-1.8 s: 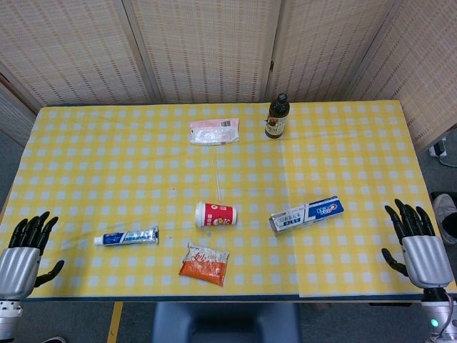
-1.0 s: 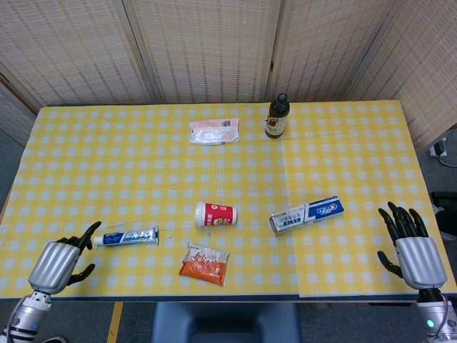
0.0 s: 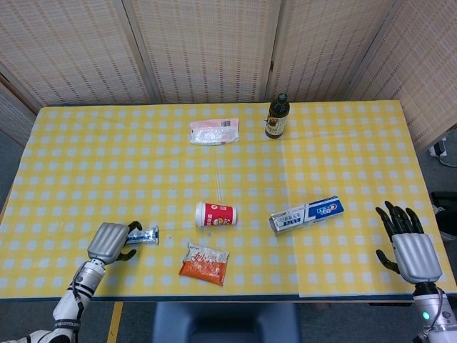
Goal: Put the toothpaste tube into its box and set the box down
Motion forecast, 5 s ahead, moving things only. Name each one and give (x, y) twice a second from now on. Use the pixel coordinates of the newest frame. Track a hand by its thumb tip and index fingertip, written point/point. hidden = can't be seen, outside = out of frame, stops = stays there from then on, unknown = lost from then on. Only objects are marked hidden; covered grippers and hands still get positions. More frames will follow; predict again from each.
blue and white toothpaste tube: (127, 237) (127, 237) (127, 239) (133, 239) (146, 234) (141, 232) (136, 229) (129, 222) (124, 212) (126, 198) (136, 186)
blue and silver toothpaste box: (306, 215) (306, 215) (306, 215) (306, 215) (306, 215) (306, 215) (306, 215) (304, 217) (300, 214) (290, 205) (258, 208)
left robot hand: (136, 251)/(141, 229) (136, 247)/(140, 227) (139, 245)/(141, 230) (147, 242)/(147, 229) (141, 239)/(138, 225) (138, 237)/(134, 220) (135, 235)/(131, 217) (127, 230)/(122, 209) (122, 220)/(116, 198) (124, 207)/(112, 180) (134, 192)/(118, 163)
right robot hand: (378, 251)/(376, 208) (376, 252)/(373, 209) (376, 251)/(373, 209) (373, 252)/(370, 210) (362, 235)/(355, 194) (341, 230)/(332, 193) (321, 225)/(311, 195) (314, 225)/(308, 202) (309, 223)/(306, 202) (297, 218)/(298, 196) (265, 221)/(268, 198)

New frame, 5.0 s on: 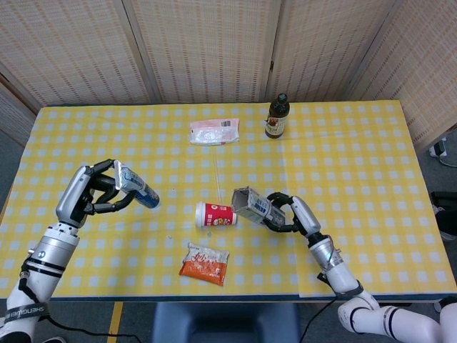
blue and white toothpaste tube: (136, 186) (152, 180) (166, 185) (180, 193) (173, 182) (173, 183) (184, 194) hidden hidden hidden hidden
blue and silver toothpaste box: (258, 208) (228, 213) (209, 218) (199, 216) (200, 212) (201, 212) (200, 213) (203, 214) (240, 213) (279, 214) (297, 224)
left robot hand: (134, 192)/(118, 163) (150, 188)/(135, 158) (164, 192)/(150, 162) (176, 195)/(167, 169) (171, 189)/(155, 159) (171, 191)/(154, 161) (176, 197)/(172, 160) (172, 195)/(156, 139) (121, 204)/(107, 155) (72, 217)/(64, 178) (65, 232)/(56, 191)
right robot hand: (265, 221)/(268, 198) (234, 227)/(237, 203) (215, 231)/(218, 207) (205, 229)/(207, 205) (206, 226)/(209, 200) (207, 225)/(210, 199) (205, 227)/(209, 201) (208, 228)/(212, 202) (246, 224)/(247, 200) (286, 223)/(284, 202) (304, 232)/(301, 208)

